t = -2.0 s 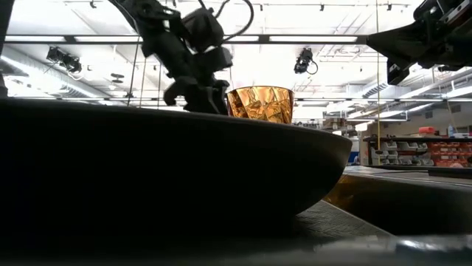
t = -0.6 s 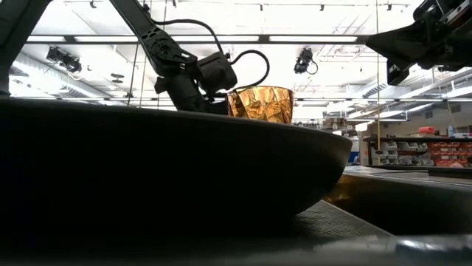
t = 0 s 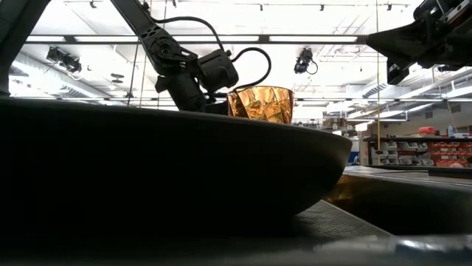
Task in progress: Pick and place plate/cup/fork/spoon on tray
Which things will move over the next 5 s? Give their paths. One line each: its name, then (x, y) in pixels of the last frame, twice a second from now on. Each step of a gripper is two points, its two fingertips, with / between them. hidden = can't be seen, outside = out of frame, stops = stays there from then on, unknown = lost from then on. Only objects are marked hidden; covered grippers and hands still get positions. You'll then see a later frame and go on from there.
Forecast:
wooden-handled utensil: hidden hidden hidden hidden hidden hidden hidden (173, 106) (170, 81) (159, 55) (93, 62)
left gripper: (214, 174)/(202, 173) (201, 174)/(191, 173) (207, 175)/(202, 174) (206, 173)/(202, 172) (199, 169)/(195, 168) (192, 164)/(189, 163) (178, 141)/(173, 140) (163, 118)/(158, 117) (157, 89)/(152, 89) (153, 75)/(148, 76) (120, 83)/(114, 85)

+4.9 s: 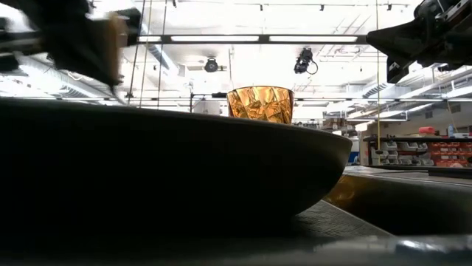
wooden-handled utensil: (115, 56) (6, 87) hidden hidden hidden hidden hidden hidden hidden hidden hidden

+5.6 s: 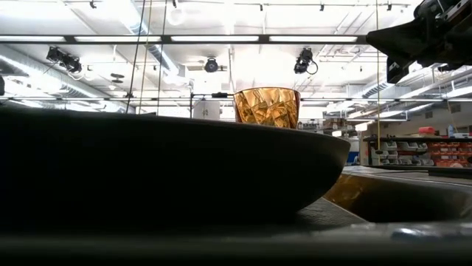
left gripper: outside outside (4, 170)/(0, 170) (9, 174)/(1, 174) (9, 174)/(1, 174) (14, 174)/(0, 174) (18, 138)/(0, 140) outside outside outside (1, 41)/(0, 41)

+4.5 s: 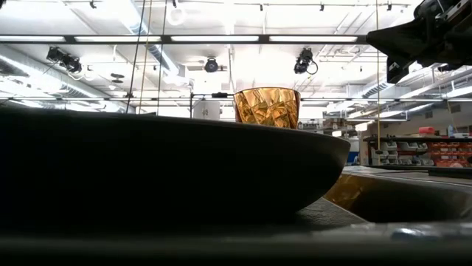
left gripper: outside (1, 41)/(0, 41) (35, 43)/(34, 44) (69, 45)/(67, 47) (103, 47)/(101, 50) (111, 41)/(109, 46) stops

